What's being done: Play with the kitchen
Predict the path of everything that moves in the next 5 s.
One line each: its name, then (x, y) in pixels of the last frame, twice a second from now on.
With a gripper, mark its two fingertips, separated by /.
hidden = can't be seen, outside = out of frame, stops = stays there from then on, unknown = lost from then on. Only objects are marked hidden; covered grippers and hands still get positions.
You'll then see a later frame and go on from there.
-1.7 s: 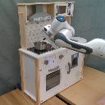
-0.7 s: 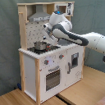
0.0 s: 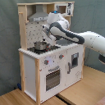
gripper: (44, 41)/(49, 46) (44, 42)/(48, 47) (44, 44)/(48, 49) (43, 39)/(48, 44) (43, 35)/(48, 41) (44, 33)/(50, 39) (46, 32)/(52, 39) (47, 34)/(55, 40) (48, 37)/(57, 44) (50, 42)/(59, 47) (52, 46)/(62, 51)

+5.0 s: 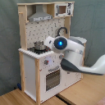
gripper: (52, 46)/(62, 51) (54, 50)/(64, 55) (54, 53)/(65, 58) (55, 56)/(65, 59) (56, 57)/(66, 61) (57, 59)/(67, 62) (58, 60)/(68, 62) (60, 61)/(69, 63) (61, 61)/(71, 62) (63, 61)/(72, 62) (64, 60)/(73, 61)

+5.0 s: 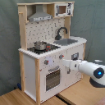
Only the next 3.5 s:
gripper: (64, 60)/(73, 61) (65, 60)/(73, 61) (65, 61)/(72, 60) (64, 62)/(71, 60) (63, 62)/(69, 59) (61, 60)/(67, 58) (59, 61)/(65, 58) (58, 59)/(64, 56)

